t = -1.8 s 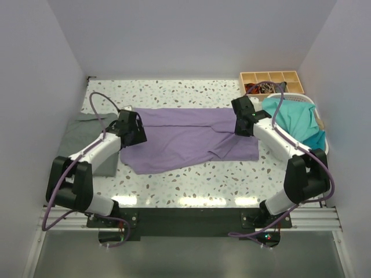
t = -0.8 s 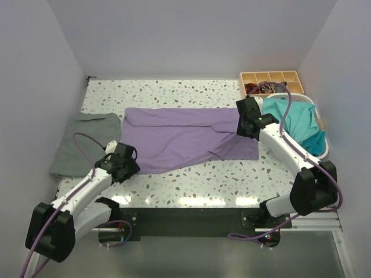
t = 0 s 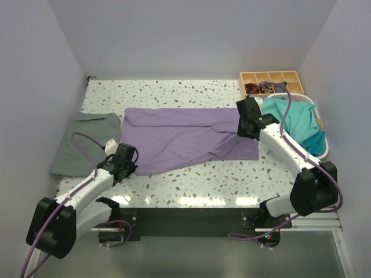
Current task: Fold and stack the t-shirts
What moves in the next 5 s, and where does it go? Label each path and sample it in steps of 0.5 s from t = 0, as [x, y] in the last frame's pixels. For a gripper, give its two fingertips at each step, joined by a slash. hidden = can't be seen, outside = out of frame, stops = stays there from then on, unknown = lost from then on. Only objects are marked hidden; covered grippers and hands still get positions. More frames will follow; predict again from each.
purple t-shirt: [187, 138] [190, 134] [190, 131] [190, 130] stops
robot's left gripper: [130, 168]/[130, 168] [127, 151]/[127, 151] [129, 140]/[129, 140] [133, 134]/[134, 133] [122, 138]/[129, 136] [122, 138]/[134, 134] [127, 137]/[137, 134] [130, 135]/[130, 135] [115, 133]/[115, 133] [115, 129]/[132, 121] [135, 122]/[152, 116]
robot's right gripper: [245, 133]/[245, 133] [248, 131]/[249, 131] [249, 127]/[249, 127] [243, 125]/[243, 125] [241, 119]/[241, 119] [236, 113]/[250, 113] [231, 119]/[245, 120] [231, 120]/[244, 121] [231, 121]/[244, 122] [230, 122]/[243, 123] [232, 133]/[245, 134]

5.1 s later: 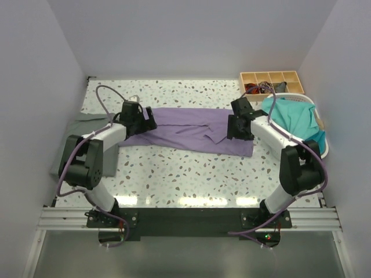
robot's left gripper: [139, 130]/[156, 125] [137, 133]/[154, 129] [137, 143]/[154, 140] [136, 149]/[154, 147] [131, 156]/[150, 152] [135, 149]/[152, 144] [133, 156]/[150, 150] [134, 153]/[151, 147] [131, 155]/[149, 150] stops
robot's right gripper: [231, 138]/[244, 139] [231, 142]/[244, 143] [242, 142]/[255, 143] [244, 131]/[258, 133] [236, 137]/[249, 139] [235, 138]/[248, 140] [236, 139]/[248, 141] [236, 141]/[248, 143] [238, 141]/[251, 143] [243, 141]/[256, 143] [244, 137]/[257, 140]

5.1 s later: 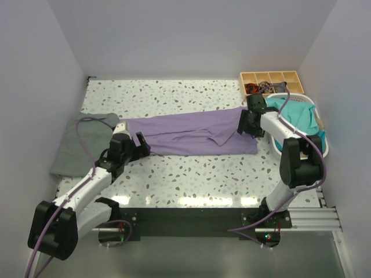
purple t-shirt: [192, 134] [192, 134] [192, 135] [194, 134] [194, 134] [190, 134] [187, 133] [190, 139] [190, 153] [190, 159] [190, 157]
robot's left gripper: [131, 152]/[149, 147] [134, 154]/[151, 149] [134, 157]/[151, 152] [138, 158]/[156, 155] [138, 146]/[156, 143] [145, 129]/[163, 127] [150, 140]/[167, 138] [177, 169]/[194, 170] [169, 181]/[188, 184] [173, 158]/[192, 161] [178, 163]/[196, 166]
robot's right gripper: [242, 134]/[255, 136] [237, 139]/[250, 142] [243, 142]/[256, 145] [245, 137]/[259, 139] [239, 123]/[253, 126] [231, 128]/[244, 131] [217, 118]/[230, 119] [203, 110]/[216, 109] [198, 111]/[210, 109] [207, 117]/[220, 115] [201, 111]/[215, 109]

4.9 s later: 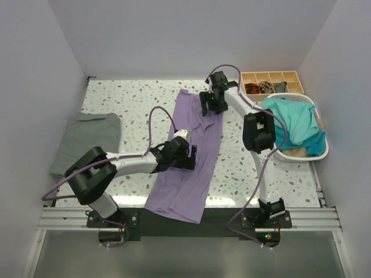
robot's left gripper: [177, 161]/[195, 165] [188, 171]/[205, 174] [163, 132]/[183, 132] [176, 110]/[193, 111] [172, 106]/[187, 106] [174, 95]/[188, 96] [175, 91]/[188, 93] [198, 98]/[211, 101] [194, 117]/[210, 122] [195, 116]/[206, 120] [202, 118]/[208, 120]
robot's right gripper: [204, 115]/[217, 113] [195, 108]/[208, 106] [207, 101]/[221, 100] [202, 142]/[216, 140] [197, 154]/[209, 152] [201, 157]/[214, 155] [204, 140]/[218, 137] [219, 126]/[236, 125] [229, 125]/[246, 126] [229, 127]/[246, 128] [228, 128]/[245, 130]

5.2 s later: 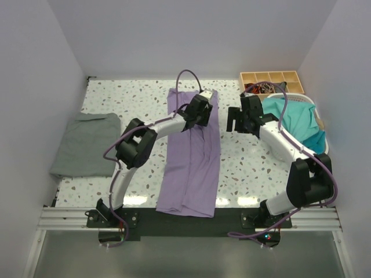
robot's left gripper: [200, 117]/[207, 120] [201, 120]/[203, 121] [198, 121]/[199, 121] [183, 126]/[199, 125] [175, 124]/[192, 122] [161, 131]/[179, 128] [161, 131]/[179, 128] [158, 132]/[176, 129] [153, 132]/[171, 127] [164, 104]/[182, 103] [179, 97]/[193, 97]
robot's right gripper: [228, 128]/[245, 130] [229, 129]/[246, 130] [226, 131]/[242, 133] [221, 137]/[236, 138] [206, 116]/[218, 118] [199, 116]/[206, 118] [199, 118]/[201, 119] [194, 119]/[194, 119] [176, 127]/[182, 128] [198, 99]/[207, 99] [197, 105]/[205, 105]

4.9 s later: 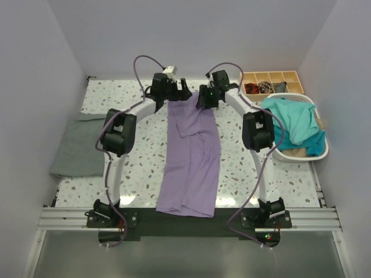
purple t-shirt: [191, 154] [192, 150] [193, 145] stops
robot's left gripper: [178, 94]/[192, 94] [181, 91]/[193, 91] [175, 86]/[187, 87] [175, 67]/[188, 70] [173, 90]/[185, 91] [170, 89]/[183, 91] [170, 85]/[184, 87] [159, 90]/[174, 91] [165, 125]/[181, 128] [157, 134]/[175, 135] [158, 135]/[175, 136]
robot's right gripper: [197, 106]/[205, 106] [198, 98]/[208, 99] [202, 90]/[212, 92] [207, 87]/[218, 89] [202, 116]/[215, 115] [203, 127]/[215, 125] [202, 129]/[215, 128] [208, 135]/[222, 134] [210, 152]/[218, 151] [202, 145]/[209, 143] [207, 147]/[208, 147]

